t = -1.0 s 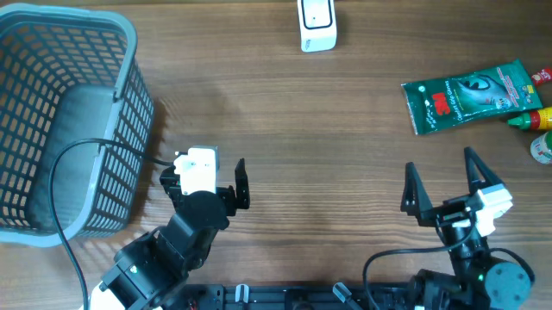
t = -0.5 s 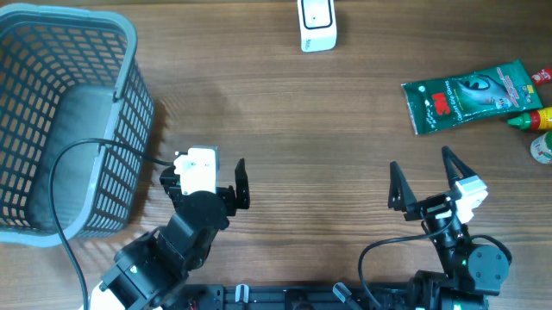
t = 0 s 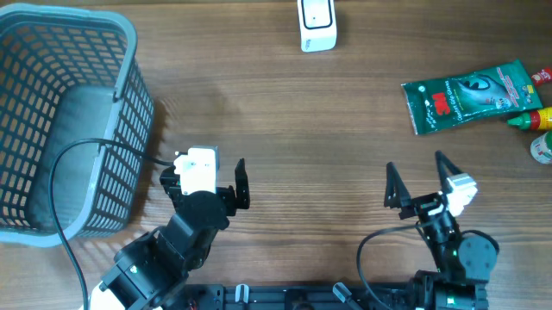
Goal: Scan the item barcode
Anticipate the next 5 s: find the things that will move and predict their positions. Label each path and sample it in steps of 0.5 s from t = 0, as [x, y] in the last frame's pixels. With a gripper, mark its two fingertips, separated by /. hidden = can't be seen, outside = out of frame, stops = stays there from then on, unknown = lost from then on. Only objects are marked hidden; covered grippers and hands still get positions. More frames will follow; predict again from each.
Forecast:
robot's left gripper: [191, 158]/[241, 161] [191, 158]/[241, 161] [191, 158]/[241, 161] [191, 158]/[241, 162] [156, 159]/[200, 152] [141, 161]/[183, 155] [140, 164]/[184, 159] [146, 166]/[191, 164] stops

